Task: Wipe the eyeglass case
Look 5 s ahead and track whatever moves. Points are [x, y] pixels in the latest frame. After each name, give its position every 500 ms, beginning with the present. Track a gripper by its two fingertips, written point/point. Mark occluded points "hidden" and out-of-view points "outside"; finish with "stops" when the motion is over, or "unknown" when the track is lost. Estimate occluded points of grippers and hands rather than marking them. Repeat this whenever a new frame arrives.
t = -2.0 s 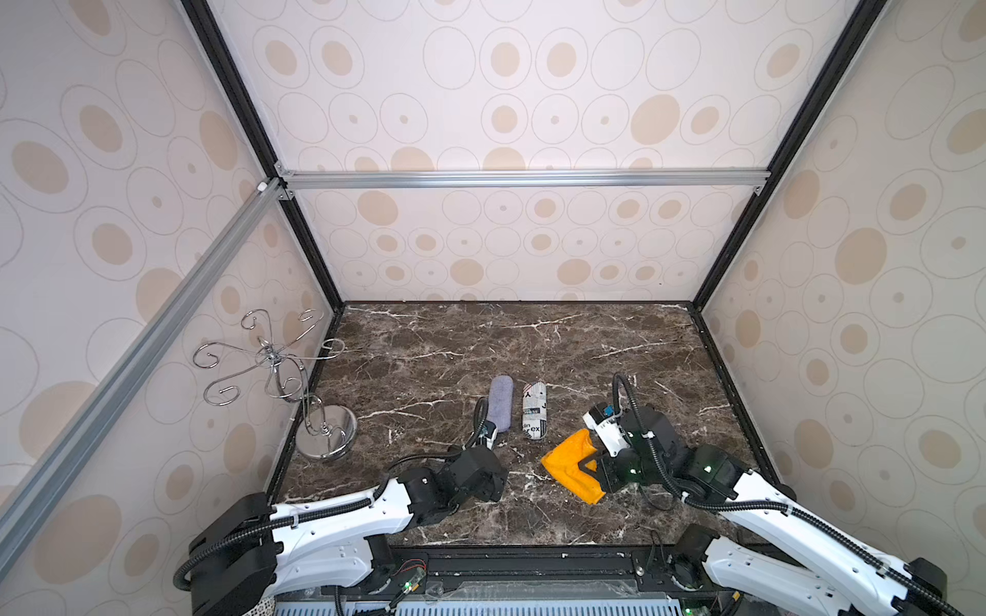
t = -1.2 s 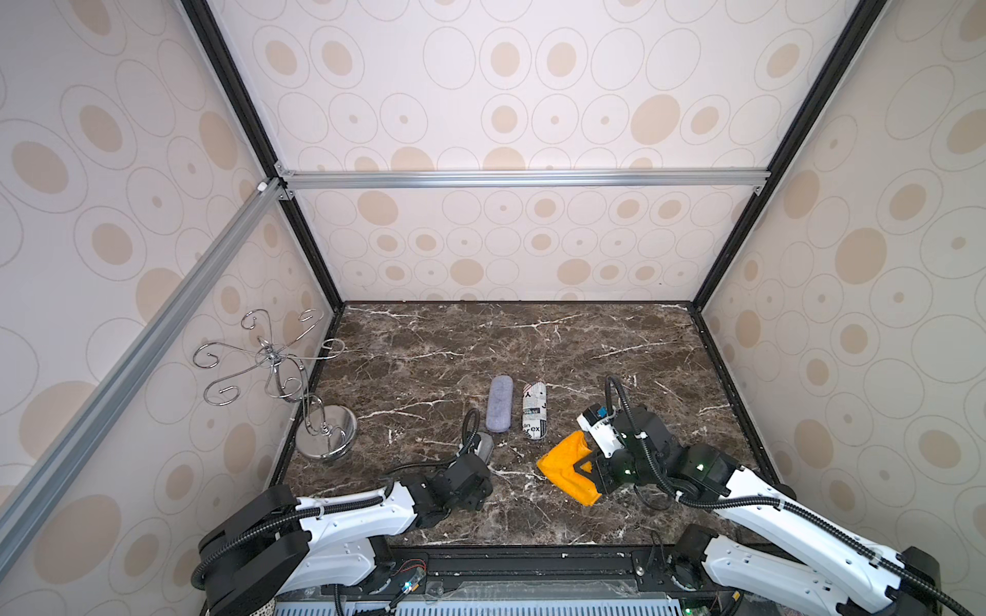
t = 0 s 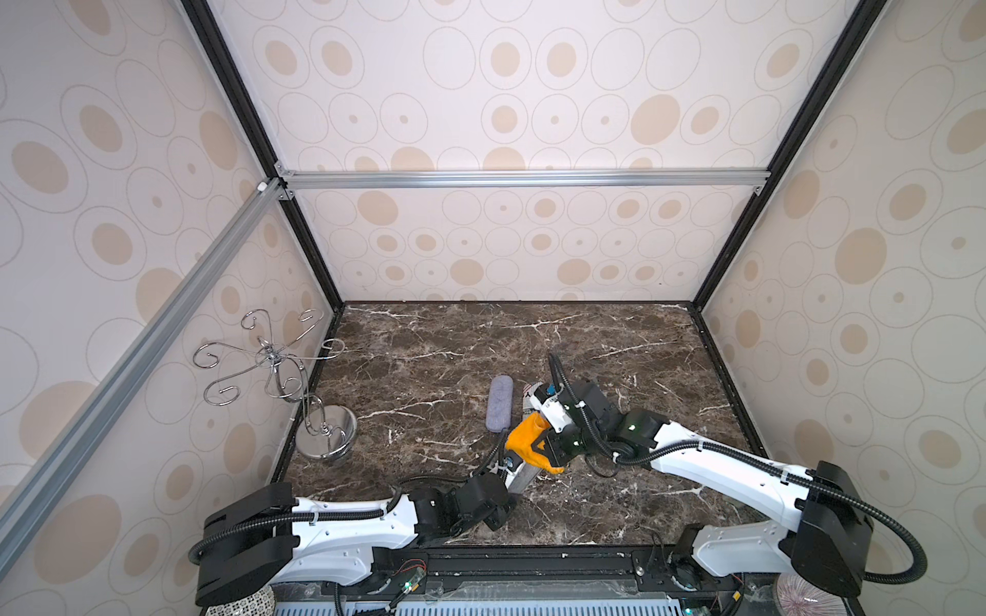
grey eyeglass case: [522, 474] [522, 476] [523, 477] [525, 473] [524, 470] [527, 464] [526, 457] [526, 434] [532, 430] [538, 435] [540, 440]
orange cloth: [535, 444] [535, 448] [536, 456] [551, 448] [546, 454] [558, 450] [569, 449] [573, 458] [556, 463] [564, 455] [578, 445]
left gripper: [507, 479]/[522, 493] [507, 480]/[522, 494] [508, 482]/[523, 495] [509, 478]/[525, 493] [510, 475]/[524, 489] [515, 470]/[527, 483] [516, 463]/[529, 475] [516, 444]/[528, 453] [523, 439]/[535, 448] [527, 444]/[539, 453] [529, 448]/[540, 457]
right gripper: [532, 447]/[536, 442] [535, 448]/[539, 444] [532, 456]/[537, 451] [553, 447]/[556, 442] [549, 454]/[552, 449] [559, 449]/[562, 444] [569, 446]/[572, 442] [576, 455]/[580, 450] [558, 458]/[562, 454] [560, 449]/[564, 444] [576, 439]/[579, 435]

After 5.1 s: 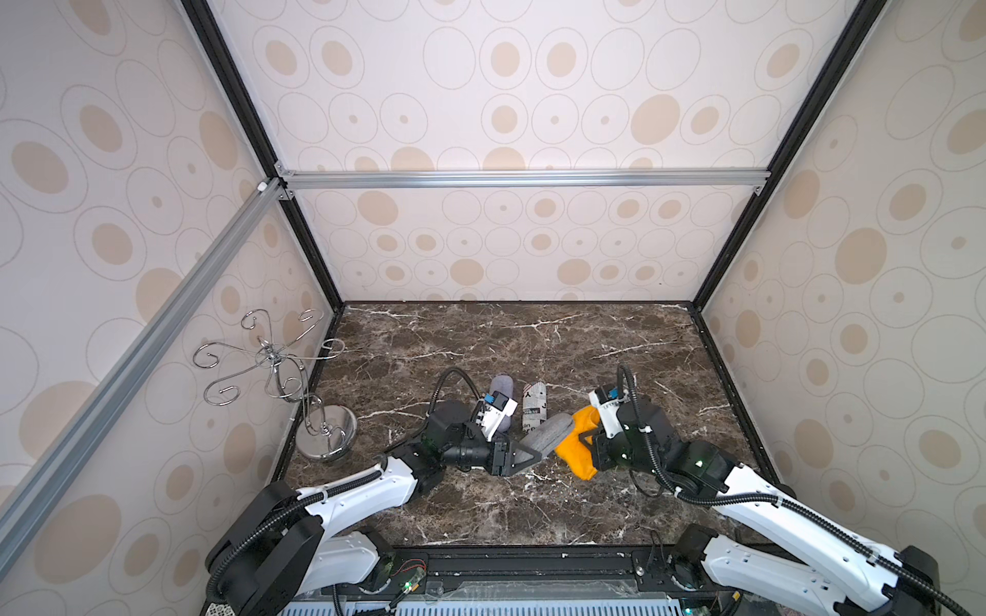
grey eyeglass case: [541, 440] [542, 454] [557, 474] [564, 481] [561, 478] [547, 454] [550, 443] [555, 437] [520, 435] [468, 408] [468, 409]
orange cloth: [581, 444] [592, 444] [577, 440] [567, 441] [554, 447] [597, 446] [592, 450] [585, 448] [593, 439] [578, 467] [579, 468]
left gripper: [530, 448]/[541, 457] [528, 460]/[539, 473] [539, 479]/[551, 494] [547, 482]/[556, 500] [543, 479]/[554, 497] [532, 461]/[543, 474] [536, 451]/[547, 461] [542, 445]/[553, 454] [508, 440]/[523, 447] [458, 411]/[482, 414] [458, 410]/[483, 413]
right gripper: [579, 437]/[582, 433] [589, 440]/[592, 436] [576, 440]/[580, 434] [561, 447]/[566, 442] [551, 450]/[556, 444] [595, 443]/[598, 438] [588, 448]/[591, 443] [579, 447]/[582, 442] [595, 437]/[598, 433] [579, 464]/[582, 459] [581, 465]/[584, 461]

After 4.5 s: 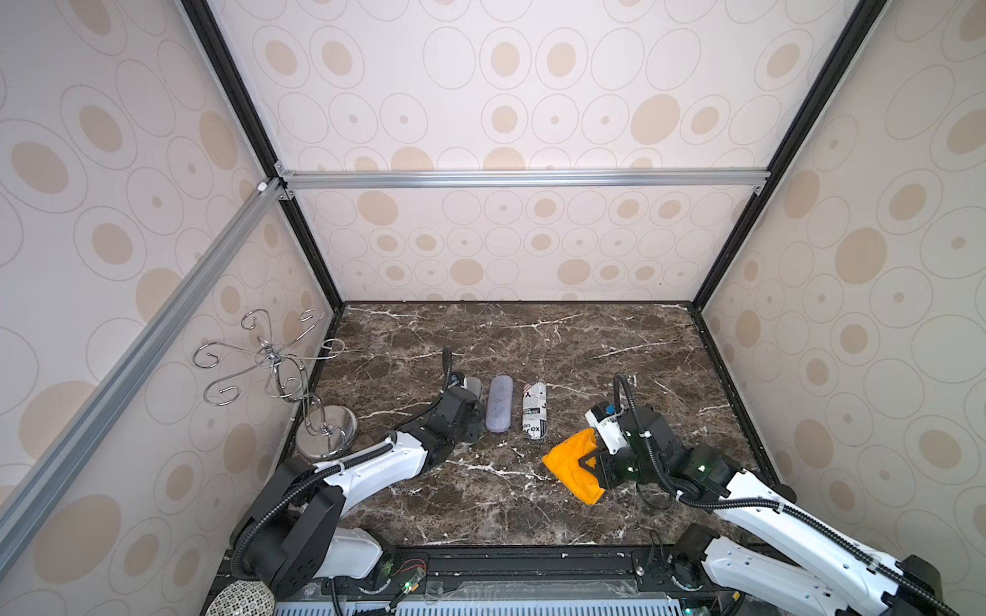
left gripper: [458, 411]/[482, 414] [458, 410]/[483, 413] [459, 410]/[483, 414] [460, 413]/[482, 418] [464, 415]/[480, 423] [458, 416]/[470, 427] [460, 419]/[471, 430] [481, 436]/[491, 450] [522, 464]/[529, 474] [533, 477]/[536, 487] [527, 474]/[529, 488]
right gripper: [579, 464]/[582, 459] [581, 465]/[584, 461] [583, 469]/[586, 464] [583, 480]/[586, 475] [578, 486]/[578, 477] [593, 474]/[581, 451] [587, 471]/[577, 450] [585, 485]/[579, 473] [574, 490]/[570, 480] [579, 489]/[568, 475] [587, 488]/[575, 473]

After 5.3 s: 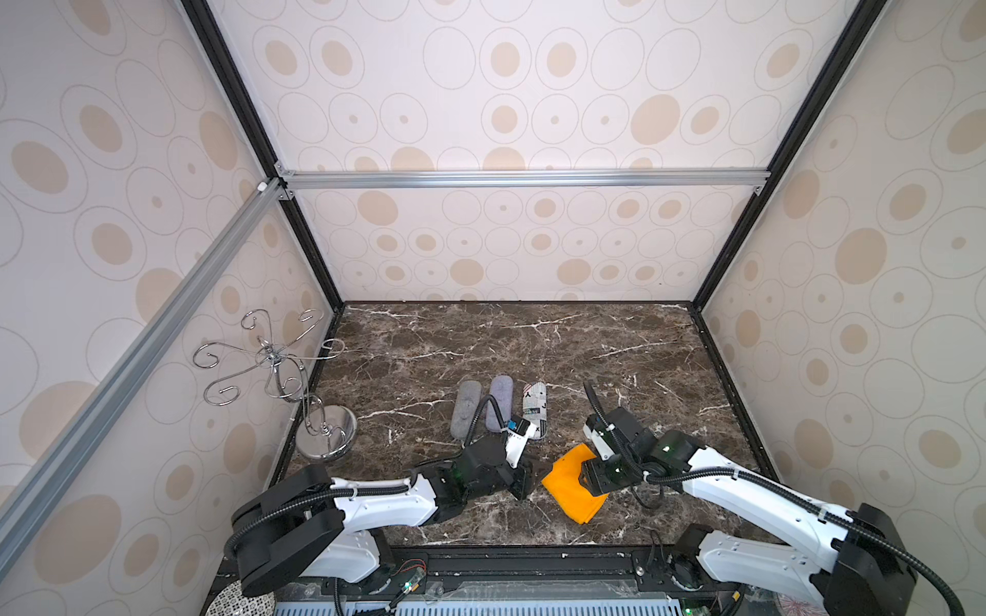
left gripper: [530, 470]/[532, 484] [555, 480]/[561, 488] [555, 480]/[561, 488] [515, 434]/[521, 447] [450, 408]/[456, 422] [426, 409]/[430, 423] [415, 404]/[419, 417] [413, 396]/[417, 410] stops
right gripper: [584, 487]/[579, 477] [582, 488]/[578, 479] [592, 479]/[575, 460] [592, 442]/[582, 428] [606, 429]/[600, 415] [622, 425]/[619, 411] [625, 419]/[625, 405] [622, 407]/[626, 393] [621, 410]/[622, 394] [619, 407]/[619, 391] [622, 416]/[622, 398]

